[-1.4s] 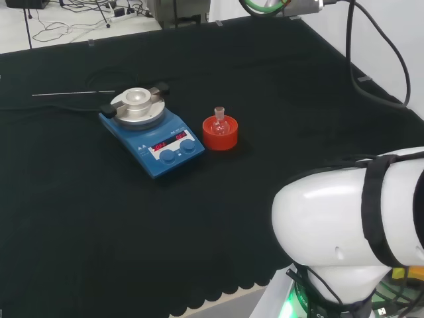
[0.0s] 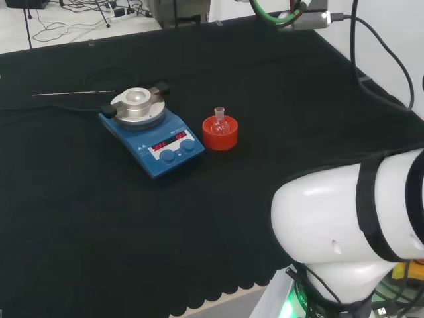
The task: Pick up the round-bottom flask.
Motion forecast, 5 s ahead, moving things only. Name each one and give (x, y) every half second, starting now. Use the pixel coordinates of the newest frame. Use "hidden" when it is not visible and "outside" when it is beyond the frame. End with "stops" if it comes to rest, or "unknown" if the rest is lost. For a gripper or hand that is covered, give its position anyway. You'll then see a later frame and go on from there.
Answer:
robot's hand: outside (244, 2) (245, 34) (242, 60) (243, 55) (242, 73) (236, 92) (231, 104) (226, 108) (224, 105) (222, 109)

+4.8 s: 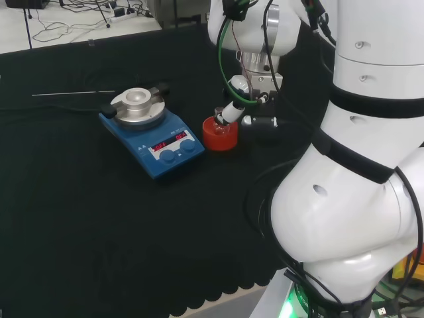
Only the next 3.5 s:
small glass round-bottom flask: (221, 123) (221, 123) (221, 123) (221, 123) (221, 123) (220, 121) (218, 116) (217, 111)
robot's hand: (223, 109) (222, 110) (221, 112) (220, 115) (217, 115) (217, 116) (218, 115) (215, 105)

